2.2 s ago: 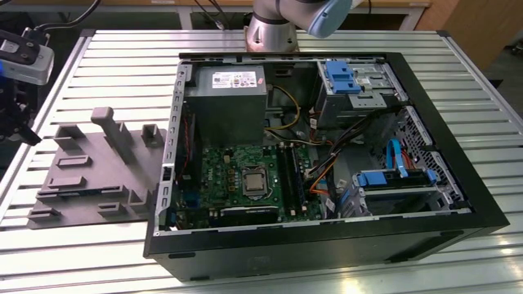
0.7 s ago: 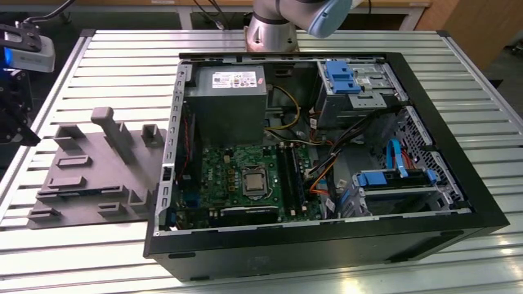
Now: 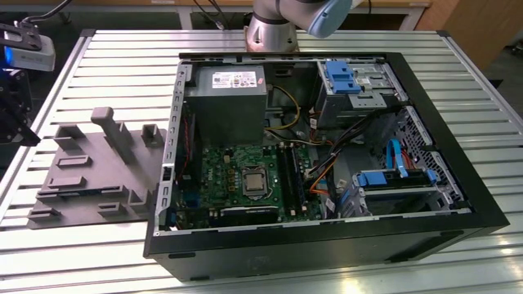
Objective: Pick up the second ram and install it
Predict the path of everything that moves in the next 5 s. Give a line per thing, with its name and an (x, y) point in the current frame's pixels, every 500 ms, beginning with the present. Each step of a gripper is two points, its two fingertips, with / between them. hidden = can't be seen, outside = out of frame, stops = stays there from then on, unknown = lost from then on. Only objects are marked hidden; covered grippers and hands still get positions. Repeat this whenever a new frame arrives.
gripper: (32, 147)/(32, 148) (34, 148)/(34, 148) (37, 150)/(37, 150) (39, 152)/(39, 153) (41, 154)/(41, 154) (44, 156)/(43, 156) (45, 157)/(45, 158) stops

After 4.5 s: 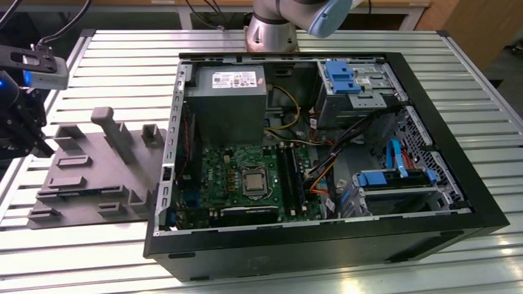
gripper: (47, 159)/(46, 159) (47, 159)/(47, 160) (48, 160)/(48, 161) (49, 161)/(49, 161) (51, 162)/(51, 162) (53, 162)/(53, 163) (54, 165)/(54, 165) (55, 168)/(55, 168) (57, 170)/(57, 170) (60, 172)/(60, 172) (65, 174)/(65, 174)

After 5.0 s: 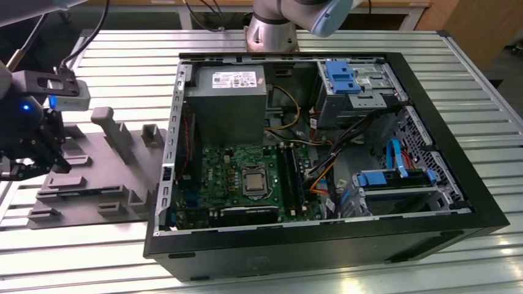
gripper: (65, 174)/(65, 174) (67, 176)/(67, 176) (68, 177)/(68, 177) (69, 179)/(69, 179) (70, 181)/(70, 182) (71, 184)/(71, 184) (72, 185)/(72, 186) (73, 186)/(72, 187) (73, 187)/(73, 188) (73, 187)/(73, 188) (75, 183)/(72, 192)

